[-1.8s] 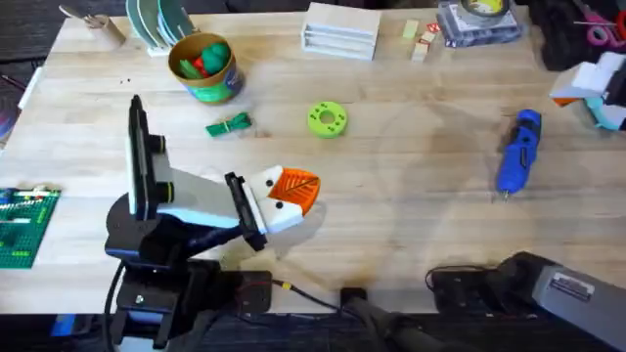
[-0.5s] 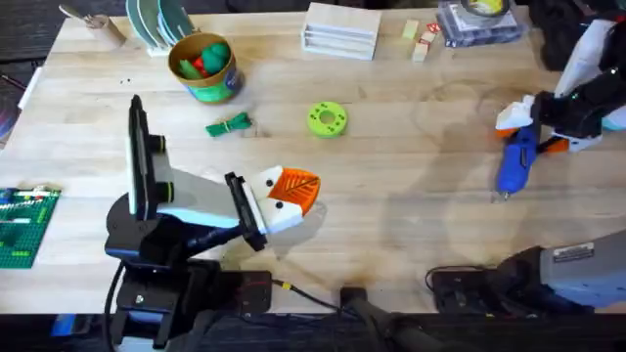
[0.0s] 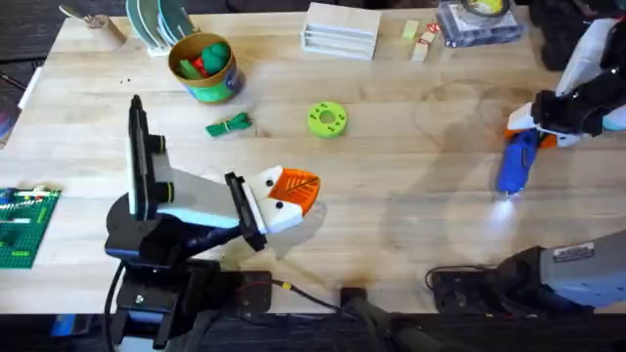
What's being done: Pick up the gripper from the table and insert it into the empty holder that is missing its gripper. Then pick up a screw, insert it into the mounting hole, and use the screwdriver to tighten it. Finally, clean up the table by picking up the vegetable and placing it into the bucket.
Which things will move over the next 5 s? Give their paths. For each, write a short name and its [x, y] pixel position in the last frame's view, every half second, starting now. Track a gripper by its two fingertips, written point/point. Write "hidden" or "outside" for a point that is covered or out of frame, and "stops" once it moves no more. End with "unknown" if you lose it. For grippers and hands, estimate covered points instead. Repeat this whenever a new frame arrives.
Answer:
blue electric screwdriver: [518, 154] [516, 150] [545, 113] [599, 57] [479, 40] [329, 45] [280, 60] [258, 76] [246, 87] [244, 81] [241, 70]
right gripper: [505, 134]/[533, 147] [506, 129]/[534, 147] [541, 89]/[570, 106] [607, 20]/[624, 43] [483, 3]/[504, 12] [311, 0]/[309, 14] [259, 16]/[247, 36] [239, 35]/[224, 62] [227, 48]/[209, 78] [225, 41]/[204, 72] [221, 27]/[198, 59]

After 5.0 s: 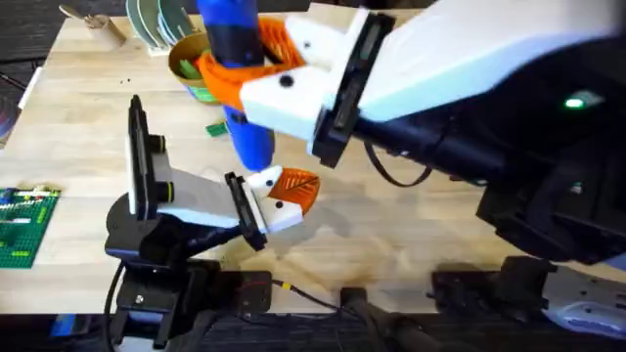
blue electric screwdriver: [241, 70] [300, 37] hidden hidden hidden [401, 105] stops
left gripper: [318, 177]/[320, 180] [318, 177]/[320, 180] [318, 177]/[320, 180] [318, 177]/[320, 180] [317, 175]/[321, 182] [316, 174]/[322, 184] [303, 151]/[332, 201] [247, 140]/[296, 162] [211, 106]/[248, 128] [214, 109]/[245, 136] [221, 110]/[246, 135]
right gripper: [221, 27]/[198, 59] [286, 0]/[265, 17] [394, 78]/[390, 102] [393, 99]/[388, 118] [393, 87]/[384, 116] [389, 74]/[376, 95] [396, 51]/[376, 65] [394, 53]/[372, 66] [394, 53]/[372, 66] [394, 53]/[372, 66] [392, 70]/[373, 85]

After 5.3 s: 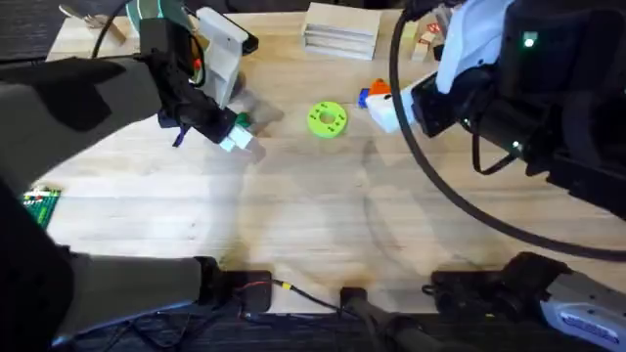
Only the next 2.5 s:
green toy vegetable bundle: [229, 124] [235, 126] [229, 84] hidden [205, 67] [208, 71]
left gripper: [225, 113]/[246, 135] [232, 120]/[242, 131] [227, 79]/[235, 88] [186, 31]/[196, 37] [198, 48]/[206, 58] [146, 14]/[185, 20]
right gripper: [392, 70]/[373, 85] [388, 74]/[370, 88] [382, 81]/[365, 94] [379, 81]/[362, 93] [379, 80]/[362, 93] [386, 73]/[368, 86]

